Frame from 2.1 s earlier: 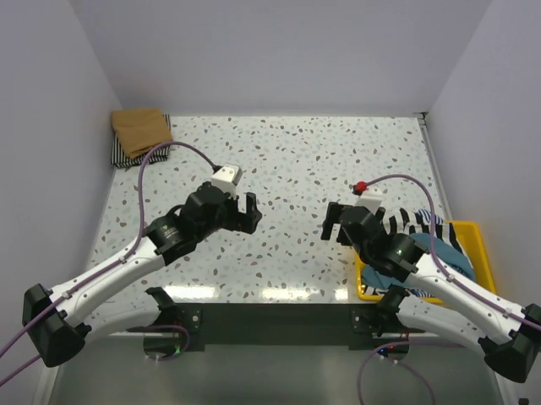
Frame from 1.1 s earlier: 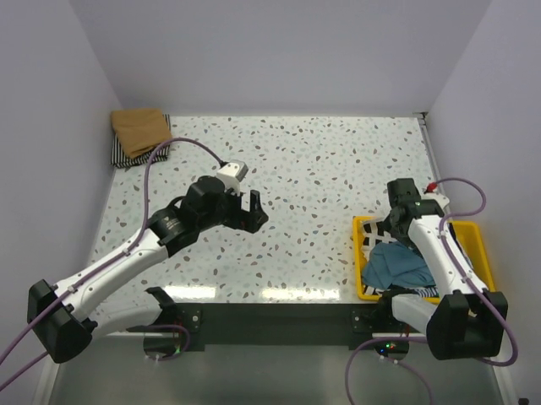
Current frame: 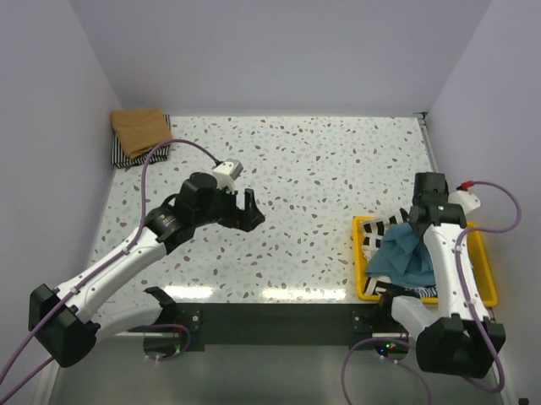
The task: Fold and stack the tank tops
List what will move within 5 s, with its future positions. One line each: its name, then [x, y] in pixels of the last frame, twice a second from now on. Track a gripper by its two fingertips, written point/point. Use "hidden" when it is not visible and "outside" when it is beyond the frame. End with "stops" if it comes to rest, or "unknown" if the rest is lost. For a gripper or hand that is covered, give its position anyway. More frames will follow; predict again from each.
teal blue tank top: [409, 255] [370, 180] [285, 172] [266, 205] [266, 205] [267, 205] [271, 195] [272, 177] [267, 159] [243, 100] [253, 148]
robot's left gripper: [239, 210]/[264, 218] [228, 193]/[254, 199] [207, 180]/[236, 179] [222, 225]/[239, 221] [244, 243]/[260, 241] [265, 245]/[278, 244] [261, 241]/[261, 241] [216, 144]/[216, 144] [191, 97]/[191, 97] [196, 50]/[196, 50] [199, 156]/[200, 155]
robot's right gripper: [423, 229]/[423, 229] [375, 133]/[376, 133] [296, 148]/[321, 154] [295, 217]/[313, 218] [299, 219]/[309, 220] [320, 210]/[320, 210] [327, 199]/[327, 199] [341, 127]/[341, 127] [345, 81]/[345, 81] [302, 69]/[302, 69] [316, 180]/[317, 180]

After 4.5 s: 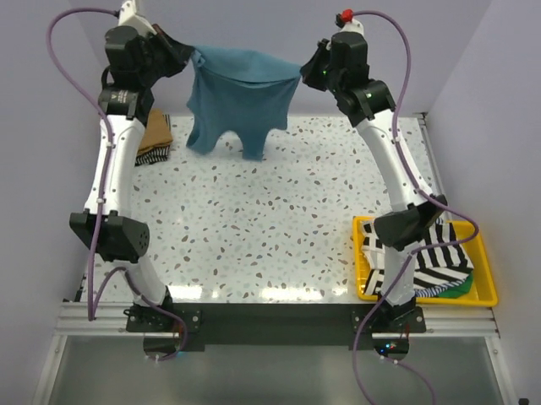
teal blue tank top: [242, 96] [254, 151] [259, 174] [259, 174] [259, 174] [259, 175] [263, 191] [266, 204] [264, 206] [261, 210] [250, 223]
robot's left gripper: [191, 48]/[191, 48] [201, 172]/[203, 171] [198, 215]/[206, 210] [186, 206]/[194, 200] [148, 162]/[156, 155] [156, 163]/[163, 157] [171, 191]/[177, 185] [195, 216]/[201, 210] [196, 207]/[199, 204] [190, 196]/[190, 196] [177, 189]/[179, 188]
robot's right gripper: [304, 70]/[304, 70] [315, 193]/[320, 195] [316, 215]/[335, 220] [246, 209]/[252, 209] [205, 220]/[213, 218] [205, 224]/[210, 222] [234, 254]/[234, 254] [250, 279]/[250, 279] [249, 280]/[249, 280] [237, 279]/[237, 279] [215, 289]/[215, 289]

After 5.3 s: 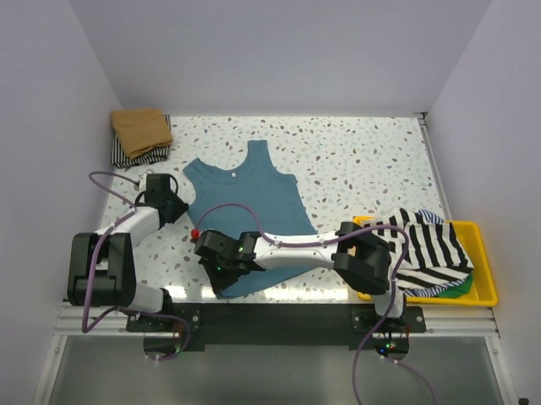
teal blue tank top: [250, 223] [250, 223] [252, 222] [259, 219] [263, 219] [263, 219] [263, 219] [259, 220] [254, 221] stops
robot's left gripper: [181, 212]/[186, 208] [188, 211]/[190, 209] [189, 198]/[190, 198] [214, 184]/[214, 184] [230, 185]/[230, 185] [228, 188]/[236, 185] [230, 179]/[234, 177] [234, 189]/[236, 188] [246, 178]/[253, 176] [248, 158]/[261, 155] [272, 223]/[282, 225]
robot's right gripper: [215, 291]/[215, 291] [216, 291]/[216, 291] [222, 289]/[222, 289] [243, 275]/[243, 275] [262, 276]/[262, 276] [266, 273]/[273, 272] [264, 263]/[269, 261] [255, 277]/[259, 275] [222, 280]/[230, 274] [281, 199]/[290, 199] [302, 197]/[309, 198]

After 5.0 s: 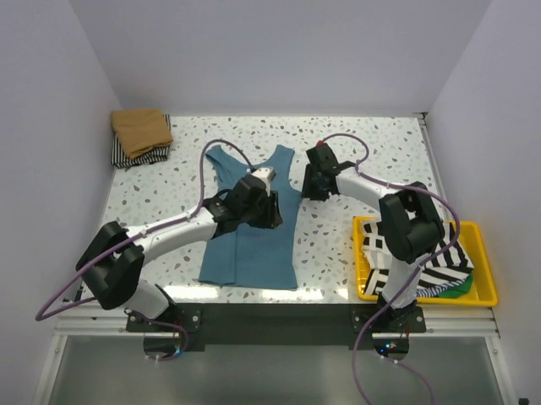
robot's left gripper: [271, 219]/[282, 221] [290, 268]/[300, 273] [293, 282]/[299, 285] [302, 284]/[302, 284] [286, 275]/[286, 275] [264, 277]/[264, 277] [252, 284]/[252, 284] [247, 285]/[250, 285] [228, 220]/[236, 217] [195, 174]/[195, 173] [209, 153]/[210, 153]
robot's right gripper: [303, 197]/[309, 198] [299, 197]/[305, 198] [301, 196]/[301, 196] [312, 195]/[312, 195] [310, 189]/[310, 189] [272, 178]/[272, 178] [259, 188]/[259, 188] [253, 190]/[259, 190] [256, 170]/[272, 170] [277, 182]/[287, 182] [279, 190]/[289, 190]

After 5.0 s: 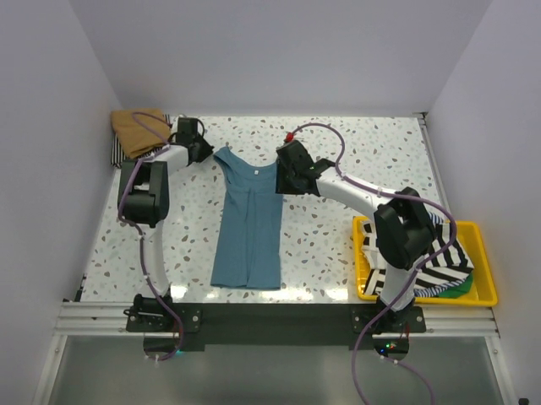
robot's left gripper: [211, 152]/[212, 152] [225, 141]/[225, 140] [202, 149]/[202, 149] [213, 155]/[213, 155] [224, 155]/[224, 155] [230, 146]/[230, 146] [237, 145]/[237, 145] [229, 145]/[229, 145] [206, 149]/[206, 149] [213, 156]/[213, 156] [222, 151]/[222, 151]
robot's right gripper: [279, 189]/[288, 190] [277, 186]/[286, 186] [261, 173]/[273, 172] [282, 162]/[293, 162] [288, 164]/[298, 164] [288, 164]/[298, 165] [286, 163]/[296, 163] [284, 157]/[289, 157] [278, 155]/[281, 155] [275, 152]/[283, 154] [238, 140]/[249, 140]

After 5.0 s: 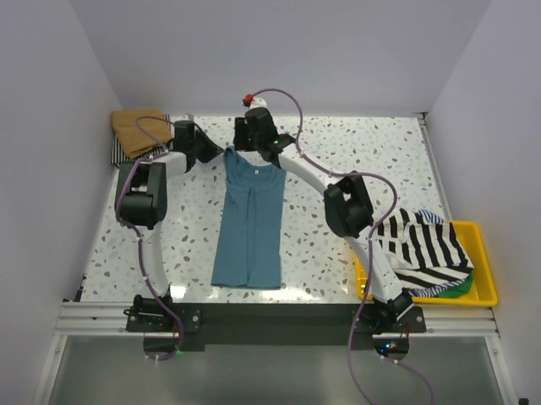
robot's left gripper: [223, 150]/[223, 150] [226, 150]/[226, 150] [227, 149]/[227, 149] [230, 149]/[230, 149] [233, 152]/[233, 152] [232, 149]/[232, 149] [234, 146]/[238, 143] [232, 140]/[245, 133] [208, 193]/[219, 187] [201, 247]/[213, 241] [203, 267]/[216, 262]
robot's right gripper: [235, 142]/[246, 140] [233, 155]/[244, 153] [233, 148]/[241, 147] [235, 152]/[244, 151] [241, 153]/[247, 153] [244, 150]/[251, 150] [254, 148]/[263, 148] [270, 169]/[280, 169] [274, 232]/[284, 231] [274, 273]/[288, 273] [270, 278]/[283, 279]

